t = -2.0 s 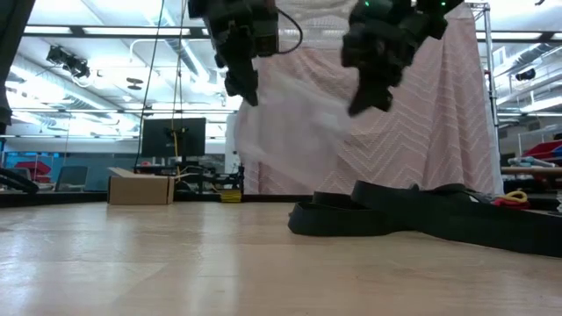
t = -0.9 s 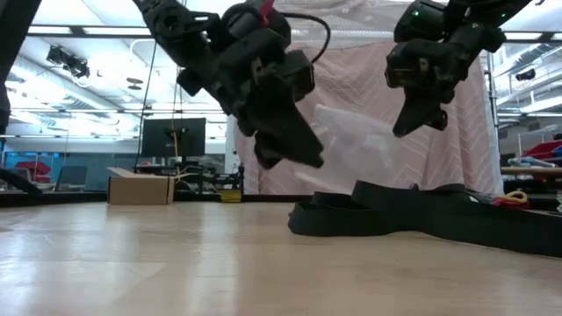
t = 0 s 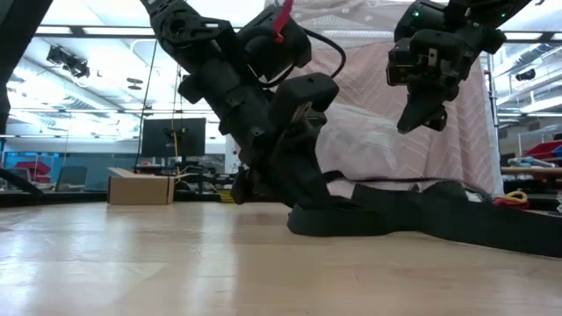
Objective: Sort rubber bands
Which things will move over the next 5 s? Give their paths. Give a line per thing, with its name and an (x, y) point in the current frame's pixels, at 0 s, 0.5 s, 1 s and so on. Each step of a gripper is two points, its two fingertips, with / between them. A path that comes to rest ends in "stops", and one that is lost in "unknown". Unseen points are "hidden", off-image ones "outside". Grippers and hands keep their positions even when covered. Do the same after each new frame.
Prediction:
clear plastic zip bag: (356, 153) (346, 146) (335, 142) (332, 142) (333, 142) (328, 136) (322, 128) stops
black rubber band: (369, 191) (346, 129) (326, 54) (303, 51) (304, 44) (317, 40) (333, 37) (349, 52) (341, 57) (331, 59) (331, 73)
black rubber band: (391, 190) (360, 140) (331, 69) (297, 99) (295, 180) (296, 198) stops
black rubber band: (342, 219) (336, 218) (330, 219) stops
large wide black rubber band: (465, 220) (458, 219) (452, 221) stops
robot's left gripper: (318, 222)/(328, 214) (348, 91)/(349, 90) (331, 19)/(331, 18) (315, 6)/(315, 6) (313, 9)/(313, 4) (323, 3)/(324, 2) (339, 7)/(339, 6) (349, 30)/(349, 30) (343, 34)/(343, 34) (329, 45)/(329, 44) (337, 57)/(337, 57)
robot's right gripper: (400, 132)/(400, 132) (400, 130)/(400, 130) (386, 119)/(386, 119) (380, 124)/(380, 124) (378, 124)/(378, 124) (372, 118)/(372, 118) (360, 108)/(360, 108) stops

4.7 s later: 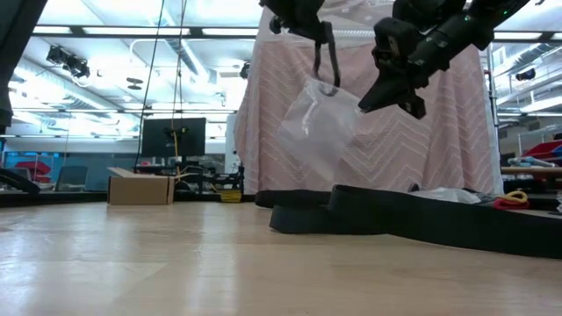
clear plastic zip bag: (320, 128) (318, 123) (323, 123) (321, 123) (320, 123) (333, 136) (348, 144) (355, 144) (352, 143) (350, 141) (344, 136)
black rubber band: (328, 60) (333, 82) (319, 104) (316, 116) (316, 122) (330, 138) (346, 150) (353, 154) (348, 153) (346, 151) (339, 146)
black rubber band: (299, 199) (299, 199) (299, 199) (299, 199) (299, 199) (299, 199) (299, 199) (299, 199) (297, 199) (292, 186) (312, 105)
robot's left gripper: (328, 41)/(328, 41) (331, 72)/(331, 72) (317, 85)/(317, 85) (323, 91)/(323, 91) (327, 95)/(332, 92) (321, 70)/(326, 66) (299, 83)/(300, 77) (252, 193)/(246, 192) (272, 188)/(269, 190) (250, 209)/(250, 209) (296, 60)/(296, 60)
robot's right gripper: (361, 110)/(361, 110) (355, 103)/(355, 103) (355, 104)/(355, 104) (347, 97)/(347, 97) (347, 94)/(347, 94) (344, 86)/(344, 86) (378, 111)/(378, 111) (386, 114)/(386, 114) (386, 114)/(386, 114) (384, 113)/(384, 113) (380, 110)/(380, 110)

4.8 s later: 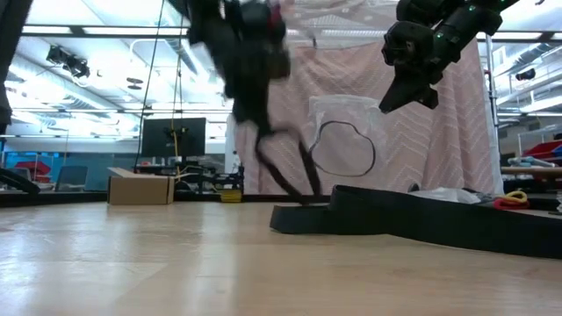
clear plastic zip bag: (348, 139) (339, 132) (336, 128) (335, 128) (337, 129) (334, 123) (329, 116) (326, 118) (324, 119) (321, 118) (320, 117)
black rubber band: (342, 149) (335, 142) (332, 139) (334, 140) (337, 140) (332, 133) (325, 124) (323, 126) (322, 127) stops
black rubber band: (289, 165) (347, 16) (324, 50) (330, 50) (330, 51) (329, 44) (329, 35) (336, 35) (333, 42) (334, 49) (332, 61)
robot's left gripper: (270, 139)/(270, 139) outside (334, 31)/(334, 31) (337, 2)/(337, 2) (336, 16)/(336, 16) (324, 40)/(324, 40) (340, 2)/(340, 2) outside (350, 9)/(350, 9) (350, 12)/(351, 12) (344, 39)/(344, 39)
robot's right gripper: (382, 111)/(382, 111) (375, 105)/(375, 105) (372, 101)/(372, 101) (372, 101)/(372, 101) (371, 100)/(371, 100) (371, 99)/(371, 99) (358, 90)/(358, 90) (352, 91)/(352, 91) (346, 94)/(346, 94) stops

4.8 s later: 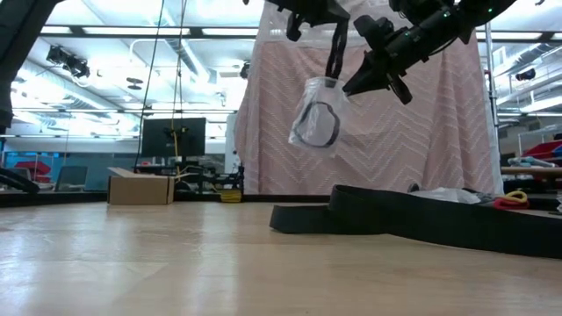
clear plastic zip bag: (319, 117) (321, 118) (323, 119) (328, 122) (339, 132) (349, 142) (357, 145) (360, 139) (361, 139) stops
black rubber band: (317, 126) (319, 129) (322, 133) (326, 140) (336, 149) (345, 158) (353, 160) (358, 153) (360, 154) (360, 157) (361, 160)
black rubber band: (335, 53) (327, 74) (321, 95) (325, 115) (334, 131) (343, 147) (350, 154) (354, 147) (355, 149) (355, 153) (356, 156)
robot's left gripper: (350, 17)/(350, 17) (332, 53)/(332, 53) (337, 58)/(337, 58) (334, 68)/(339, 63) (319, 75)/(327, 67) (280, 96)/(278, 83) (292, 145)/(287, 129) (289, 217)/(295, 204) (290, 136)/(290, 135) (290, 157)/(294, 149) (283, 229)/(292, 224)
robot's right gripper: (345, 92)/(345, 92) (345, 92)/(345, 92) (345, 93)/(345, 93) (346, 94)/(346, 94) (348, 89)/(348, 89) (413, 120)/(413, 120) (374, 110)/(374, 110) (375, 109)/(375, 109) (373, 109)/(373, 109) (377, 113)/(377, 113) (379, 115)/(379, 115)

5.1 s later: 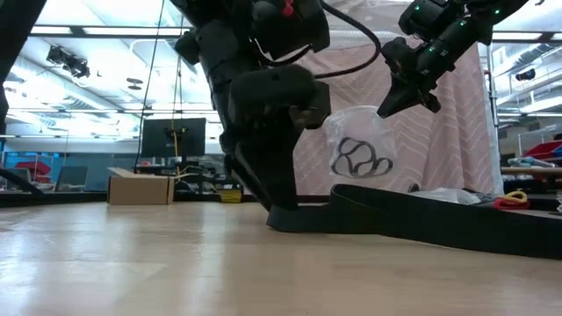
clear plastic zip bag: (360, 144) (356, 145) (348, 143) (352, 149) stops
black rubber band: (361, 161) (356, 160) (347, 160) (350, 168) (353, 169) stops
black rubber band: (356, 157) (351, 156) (341, 155) (344, 163) stops
black rubber band: (325, 219) (299, 216) (299, 216) (299, 216) (299, 216) (294, 216) (290, 216) (286, 216) (286, 216) (289, 212) (307, 173)
robot's left gripper: (281, 230)/(288, 227) (257, 151)/(257, 151) (303, 48)/(303, 48) (267, 148)/(267, 147) (274, 188)/(274, 175) (260, 228)/(261, 226) (254, 187)/(254, 187) (260, 147)/(259, 146) (255, 169)/(236, 163) (239, 243)/(221, 243) (224, 210)/(224, 209)

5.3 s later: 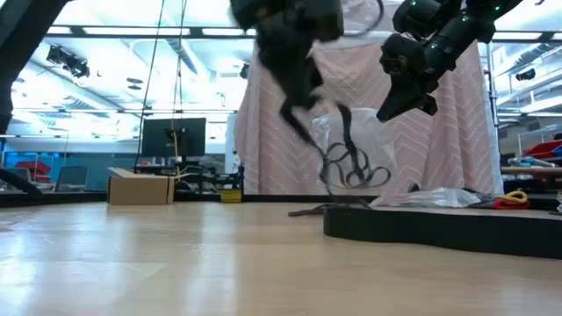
clear plastic zip bag: (355, 150) (350, 145) (348, 140) (351, 135) (354, 133) (355, 133) (355, 132) (353, 126) (351, 121) (348, 115) (343, 113)
black rubber band: (355, 169) (350, 163) (347, 156) (351, 151) (354, 149) (355, 149) (356, 148) (355, 143) (355, 137) (353, 132) (344, 131)
black rubber band: (349, 164) (344, 158) (341, 152) (347, 146) (350, 144) (351, 145) (352, 144) (351, 138) (350, 132) (347, 127) (339, 126)
black rubber band: (323, 136) (322, 61) (323, 8) (338, 42) (346, 63) (350, 75) (352, 86) (349, 92) (346, 99) (342, 105) (335, 107)
robot's left gripper: (303, 110)/(303, 110) outside outside (361, 13)/(361, 13) (364, 29)/(364, 29) (369, 48)/(369, 48) (369, 51)/(369, 51) (360, 64)/(363, 62) (359, 65)/(362, 62) (342, 74)/(349, 69) (301, 84)/(306, 75)
robot's right gripper: (379, 119)/(379, 119) (378, 119)/(378, 119) (364, 107)/(364, 107) (367, 106)/(367, 106) (368, 107)/(368, 107) (368, 107)/(368, 107) (367, 104)/(368, 104) (361, 95)/(361, 95) (358, 88)/(358, 88) (358, 90)/(358, 90) (357, 83)/(357, 83)

